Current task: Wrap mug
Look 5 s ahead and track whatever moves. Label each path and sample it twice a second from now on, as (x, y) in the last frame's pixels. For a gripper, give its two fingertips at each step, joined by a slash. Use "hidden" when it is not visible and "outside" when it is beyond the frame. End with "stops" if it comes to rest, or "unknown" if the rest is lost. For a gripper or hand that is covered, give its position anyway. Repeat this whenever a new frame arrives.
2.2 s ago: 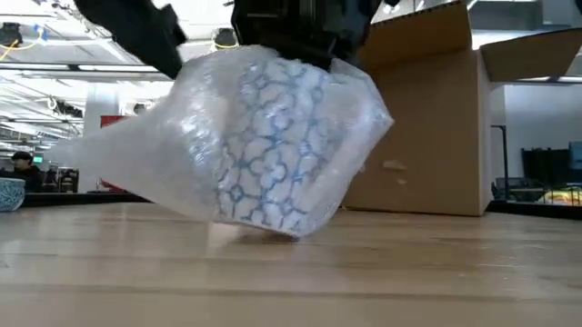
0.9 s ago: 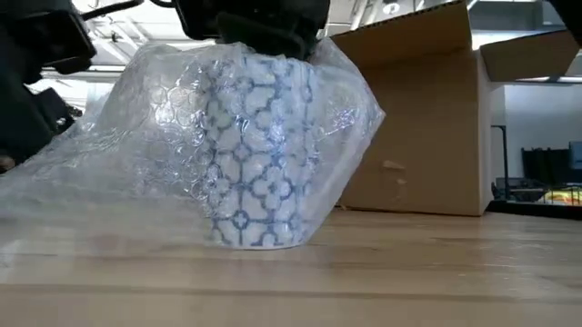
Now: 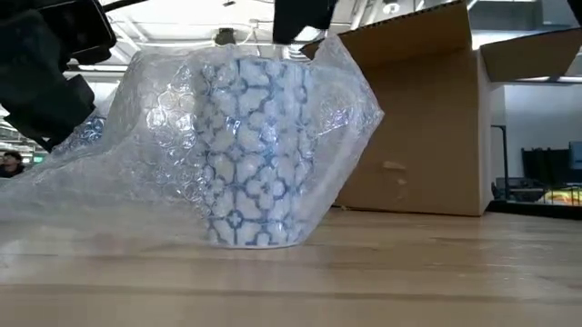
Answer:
blue patterned mug: (255, 152) (248, 152) (243, 153) (243, 153) (243, 153) (243, 152) (262, 63) hidden hidden hidden hidden
bubble wrap: (200, 147) (192, 148) (186, 149) (186, 149) (186, 149) (186, 148) (216, 67) hidden hidden hidden hidden
left gripper: (53, 153)/(82, 136) (66, 116)/(94, 101) (73, 79)/(96, 65) (50, 109)/(73, 94) (48, 109)/(71, 94) (48, 110)/(71, 95) (49, 109)/(71, 95) (52, 110)/(73, 96) stops
right gripper: (280, 44)/(320, 31) (253, 47)/(304, 37) (223, 21)/(286, 22) (244, 62)/(284, 51) (244, 69)/(275, 55) (248, 88)/(268, 82) outside outside (377, 50)/(396, 50) (386, 70)/(402, 70) (397, 96)/(410, 96)

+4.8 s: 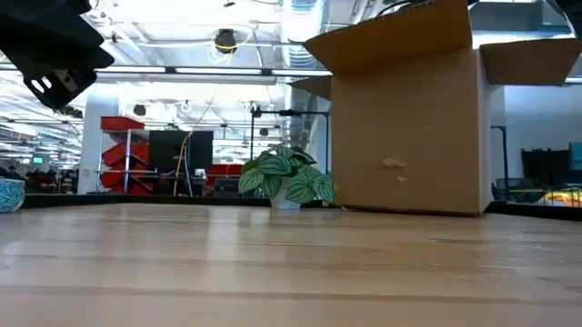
right gripper: (396, 91)/(409, 91) (398, 104)/(412, 104) (397, 106)/(413, 106) (393, 107)/(417, 107) (388, 100)/(418, 100) (383, 85)/(414, 85) (376, 67)/(406, 67) (387, 32)/(414, 27) outside (429, 16)/(443, 9) (400, 51)/(415, 34)

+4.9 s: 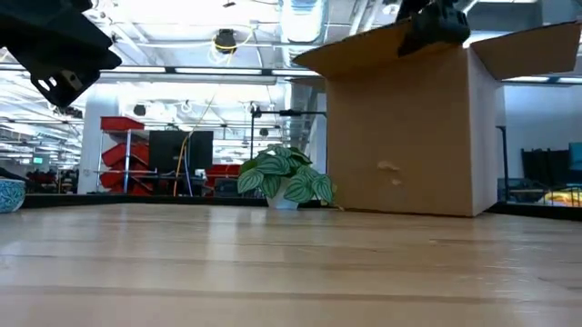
cardboard box: (414, 116) (411, 115) (382, 103) (360, 89) (359, 79) (379, 62) (347, 73) (334, 72) (331, 70) (327, 68) (314, 45)
left gripper: (62, 108)/(82, 93) (62, 108)/(82, 93) (61, 107)/(81, 92) (57, 107)/(78, 93) (55, 108)/(76, 94) (55, 108)/(77, 93) (56, 98)/(78, 84) (63, 70)/(83, 58) (82, 45)/(100, 38) (102, 20)/(118, 18) outside
right gripper: (400, 55)/(416, 36) (397, 34)/(409, 25) outside outside outside outside outside outside outside outside outside

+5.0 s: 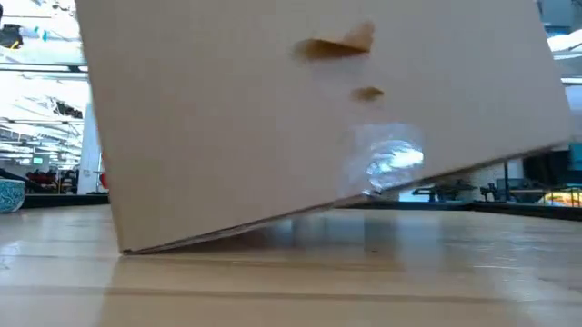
cardboard box: (314, 45) (286, 50) (247, 53) (286, 41) (330, 30) (341, 28) (348, 29) (368, 45) (314, 27) (195, 68) (230, 70)

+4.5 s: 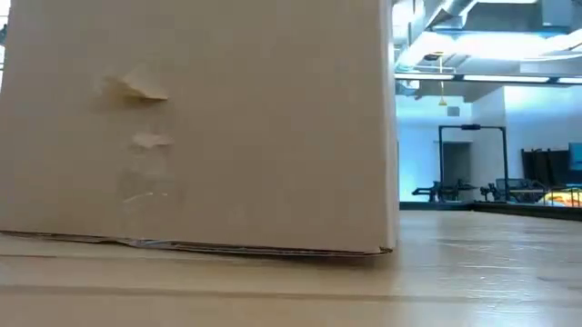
cardboard box: (195, 68) (230, 70) (264, 71) (289, 73) (278, 72) (266, 71) (263, 71) (264, 71) (266, 71) (301, 68) (351, 64)

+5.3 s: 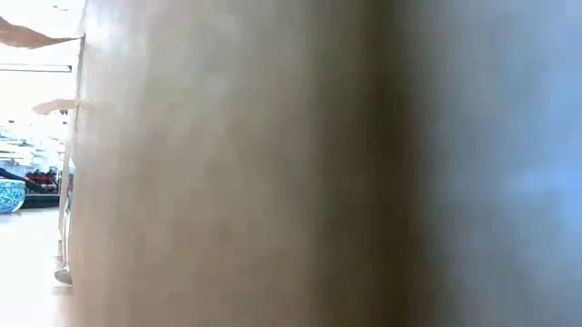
cardboard box: (346, 64) (315, 64) (301, 64) (352, 64) (380, 65) (393, 67) (399, 70) (401, 73) (412, 73) (421, 73) (430, 69)

